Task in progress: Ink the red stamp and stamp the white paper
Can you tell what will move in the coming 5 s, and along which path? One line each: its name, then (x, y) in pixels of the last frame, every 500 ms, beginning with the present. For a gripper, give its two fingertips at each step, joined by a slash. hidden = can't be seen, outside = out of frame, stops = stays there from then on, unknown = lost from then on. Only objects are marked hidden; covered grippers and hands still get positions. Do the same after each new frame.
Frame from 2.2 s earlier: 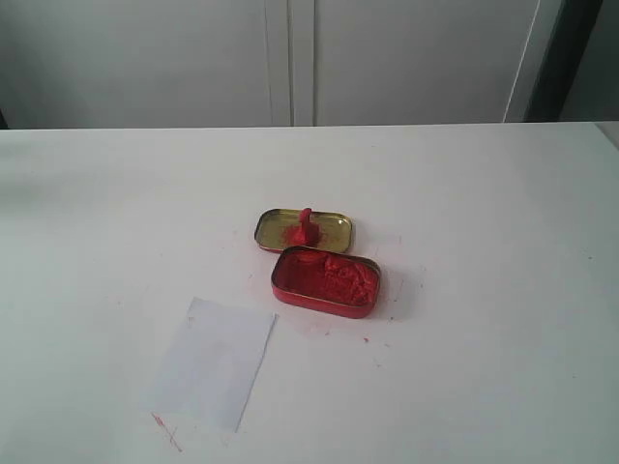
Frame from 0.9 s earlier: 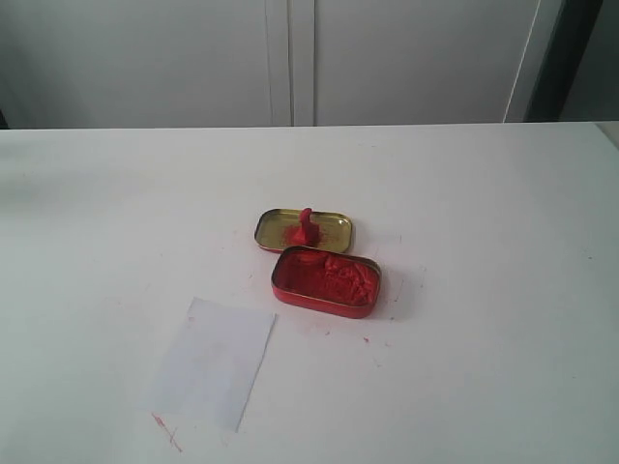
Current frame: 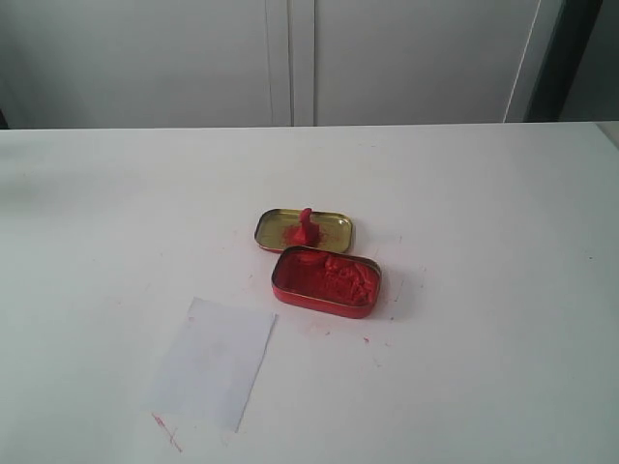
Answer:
robot's left gripper: outside outside outside outside outside outside outside outside (39, 146)/(43, 146) (161, 148)/(164, 148) (219, 153)/(222, 154)

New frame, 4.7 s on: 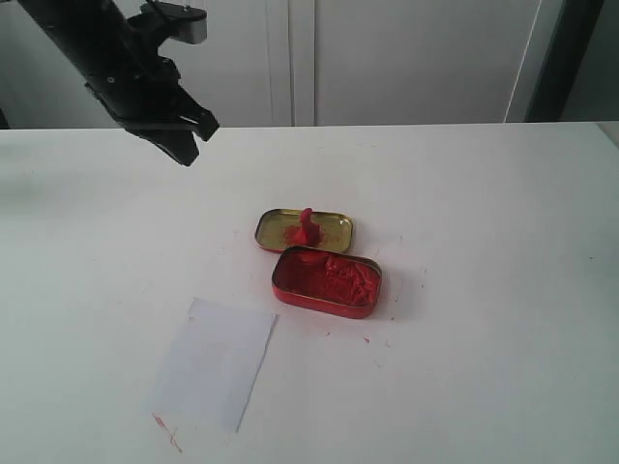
red stamp: (306, 230) (306, 230) (306, 230) (306, 230) (306, 230) (306, 230) (306, 230) (306, 230) (304, 230) (301, 225) (301, 215)
robot's left gripper: (191, 152)/(195, 153) (236, 159)/(239, 160) (272, 162)/(275, 163) (306, 196)/(309, 197) (312, 186)/(315, 187) (310, 191)/(313, 192) (297, 187)/(325, 194) (292, 215)/(321, 223) (298, 219)/(316, 224) (299, 219)/(313, 223) (299, 202)/(313, 206)

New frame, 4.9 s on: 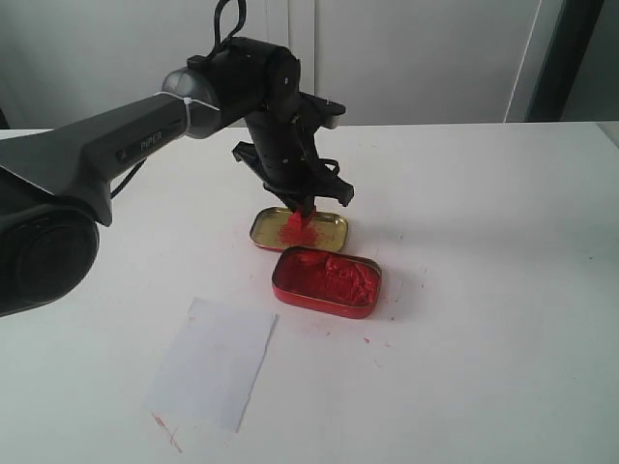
red stamp: (301, 214) (303, 219) (325, 219) (359, 220) (347, 232) (324, 246) (313, 258) (311, 267) (310, 269) (309, 272) (308, 276)
robot's left gripper: (299, 202)/(313, 206) (301, 212)/(315, 217) (319, 202)/(331, 209) (363, 209)/(372, 219) (335, 250)/(341, 262) (333, 246)/(337, 260) (300, 237)/(305, 249) (315, 250)/(321, 261) (318, 245)/(323, 257) (314, 265)/(319, 277) (313, 271)/(318, 282)

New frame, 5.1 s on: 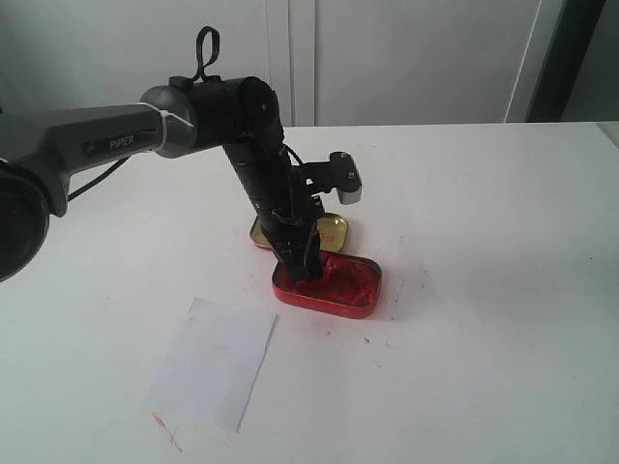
red stamp: (308, 276) (308, 276) (304, 280) (304, 274) (305, 269) (304, 269) (304, 270) (303, 274) (310, 259) (279, 256) (246, 278)
robot's left gripper: (313, 272)/(317, 284) (312, 275)/(317, 287) (310, 269)/(314, 280) (305, 251)/(310, 262) (316, 254)/(320, 266) (313, 250)/(316, 263) (312, 252)/(316, 264) (315, 255)/(318, 268) (317, 243)/(323, 256) (282, 237)/(290, 247) (254, 259)/(263, 269)

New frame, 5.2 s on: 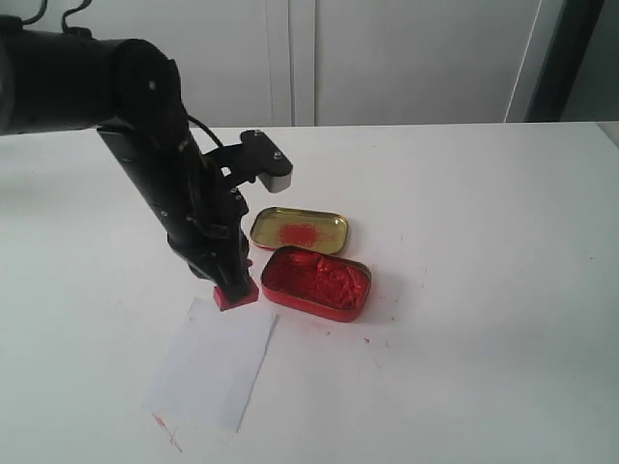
red stamp: (234, 289) (212, 312) (203, 321) (206, 322) (210, 325) (212, 328) (212, 328) (210, 331) (204, 340) (207, 318) (206, 327)
robot's left gripper: (240, 269)/(249, 279) (211, 293)/(221, 305) (202, 305)/(213, 317) (204, 321)/(215, 331) (211, 322)/(222, 331) (212, 329)/(224, 338) (212, 329)/(224, 338) (212, 329)/(223, 338) (209, 325)/(220, 335) (208, 298)/(220, 308) (208, 319)/(218, 330)

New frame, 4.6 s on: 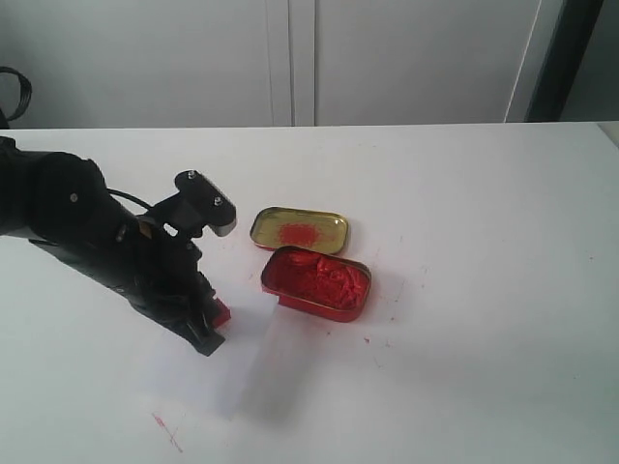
red stamp: (208, 312) (205, 330) (202, 337) (202, 339) (197, 336) (191, 332) hidden hidden (227, 325) (282, 344) (326, 359)
white paper: (208, 347) (203, 363) (199, 369) (197, 369) (192, 366) (182, 359) (176, 356) stops
robot's left gripper: (208, 299)/(219, 309) (209, 323)/(219, 335) (205, 323)/(215, 336) (204, 323)/(213, 336) (192, 315)/(201, 328) (197, 319)/(205, 333) (186, 310)/(194, 323) (181, 287)/(192, 299) (231, 328)/(243, 339) (283, 325)/(296, 332) (325, 350)/(336, 351)

